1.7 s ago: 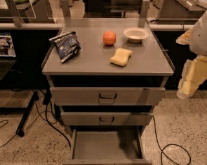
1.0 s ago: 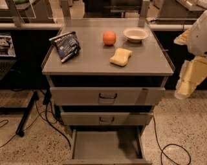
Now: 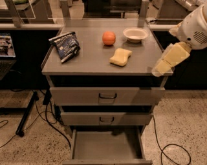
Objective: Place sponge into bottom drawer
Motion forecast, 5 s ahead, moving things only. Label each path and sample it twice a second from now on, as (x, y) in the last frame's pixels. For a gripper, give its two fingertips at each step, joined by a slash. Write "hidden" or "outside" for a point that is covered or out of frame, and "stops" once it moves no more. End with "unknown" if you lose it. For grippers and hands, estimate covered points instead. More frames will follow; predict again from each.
robot gripper: (156, 74)/(169, 31) (151, 71)/(165, 32) (145, 68)/(161, 32) (133, 65)/(150, 33) (123, 60)/(142, 34) (120, 59)/(143, 38) (119, 58)/(144, 39) (116, 56)/(145, 43) (112, 57)/(143, 46) (110, 60)/(142, 49) (108, 63)/(140, 53)

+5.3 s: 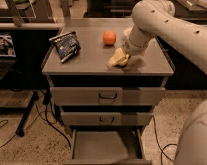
yellow sponge: (121, 57) (121, 57) (122, 56) (124, 55) (124, 55) (124, 55) (124, 55) (129, 60) (136, 67) (140, 70) (140, 73)
robot gripper: (110, 65)/(142, 55) (113, 66)/(142, 57) (117, 65)/(136, 59) (120, 64)/(131, 59) (120, 64)/(130, 59) (120, 64)/(130, 59) (121, 64)/(130, 60) (130, 70)/(135, 64) (141, 79)/(143, 71) (145, 83)/(146, 74) (145, 87)/(146, 78)

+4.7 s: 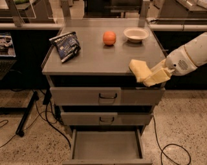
yellow sponge: (141, 71) (140, 75) (138, 85) (136, 100) (136, 107) (135, 111) (134, 118) (134, 125) (134, 129) (134, 133) (131, 135)
robot gripper: (146, 84)/(147, 75) (145, 88)/(146, 79) (142, 99)/(143, 90) (139, 114)/(141, 105) (138, 121)/(140, 113) (136, 124)/(138, 117) (134, 130)/(136, 123) (133, 135)/(136, 130) (133, 138)/(136, 133) (132, 140)/(136, 136) (129, 141)/(133, 139)

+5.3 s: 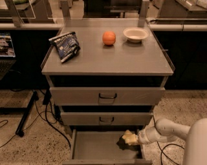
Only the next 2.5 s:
yellow sponge: (129, 136) (126, 140) (125, 142) (124, 144) stops
robot gripper: (126, 142)/(130, 142) (124, 144)/(129, 145) (122, 146)/(128, 148) (122, 147)/(128, 149) stops

